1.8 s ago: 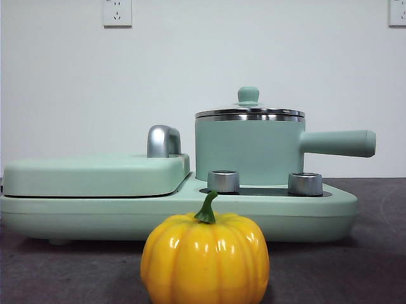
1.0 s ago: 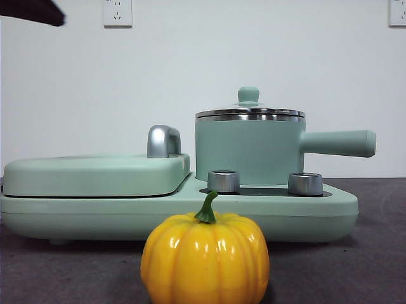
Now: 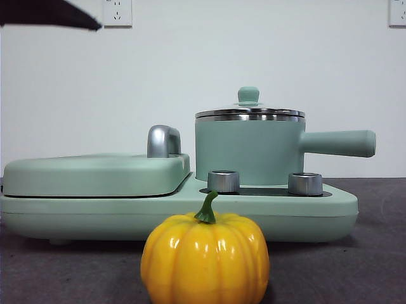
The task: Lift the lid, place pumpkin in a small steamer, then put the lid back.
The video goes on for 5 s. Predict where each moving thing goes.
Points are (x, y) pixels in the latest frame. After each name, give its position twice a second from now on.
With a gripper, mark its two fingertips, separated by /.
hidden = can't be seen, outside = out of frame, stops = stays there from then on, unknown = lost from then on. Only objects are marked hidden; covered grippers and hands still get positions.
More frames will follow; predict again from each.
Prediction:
glass lid with green knob: (250, 108) (250, 108) (250, 108) (250, 108) (250, 108) (250, 108) (250, 108) (251, 100) (211, 75) (165, 63) (121, 70)
left gripper: (100, 28)/(98, 24) (107, 40)/(105, 36) (138, 54)/(173, 20) (188, 66)/(234, 38) (221, 87)/(269, 67) (237, 100)/(276, 90) (241, 103)/(265, 98) (240, 90)/(261, 87) (202, 61)/(223, 61) (156, 47)/(178, 48) (114, 55)/(135, 58)
right gripper: outside outside outside outside outside outside outside outside outside (318, 66)/(369, 126) (195, 116)/(288, 160)

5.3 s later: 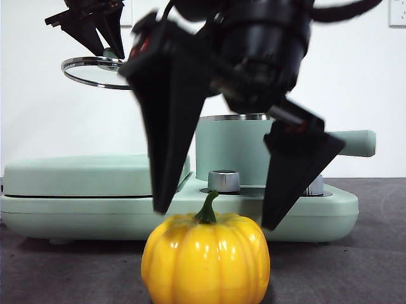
glass lid with green knob: (110, 71) (110, 71) (110, 71) (111, 71) (111, 71) (111, 71) (111, 71) (111, 71) (111, 71) (133, 68) (170, 62)
yellow toy pumpkin: (205, 259) (212, 256) (219, 224) (214, 66) (245, 103) (248, 138) hidden hidden hidden hidden hidden
left gripper: (101, 57)/(123, 60) (103, 57)/(124, 60) (103, 57)/(124, 60) (104, 57)/(125, 60) (104, 57)/(125, 60) (104, 57)/(125, 60) (104, 57)/(125, 60) (104, 57)/(125, 60) (104, 57)/(125, 60) (125, 53)/(146, 55) (160, 45)/(183, 47)
right gripper: (160, 213)/(268, 229) (151, 260)/(253, 250) (156, 247)/(252, 228) (171, 73)/(245, 87) (215, 111)/(267, 111) (219, 145)/(267, 146) (221, 155)/(267, 155) (216, 155)/(269, 156) (218, 97)/(270, 106) outside outside

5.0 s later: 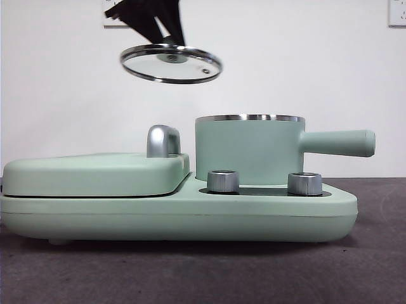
glass lid with green knob: (171, 62) (234, 44) (255, 82) (246, 97) (251, 105) stops
left gripper: (162, 45)/(184, 47) (221, 26)/(246, 26) (243, 67)/(267, 65) (236, 83)/(258, 83) (240, 97)/(263, 96) (241, 100)/(263, 98) (237, 101)/(260, 96) (218, 96)/(256, 82) outside outside outside

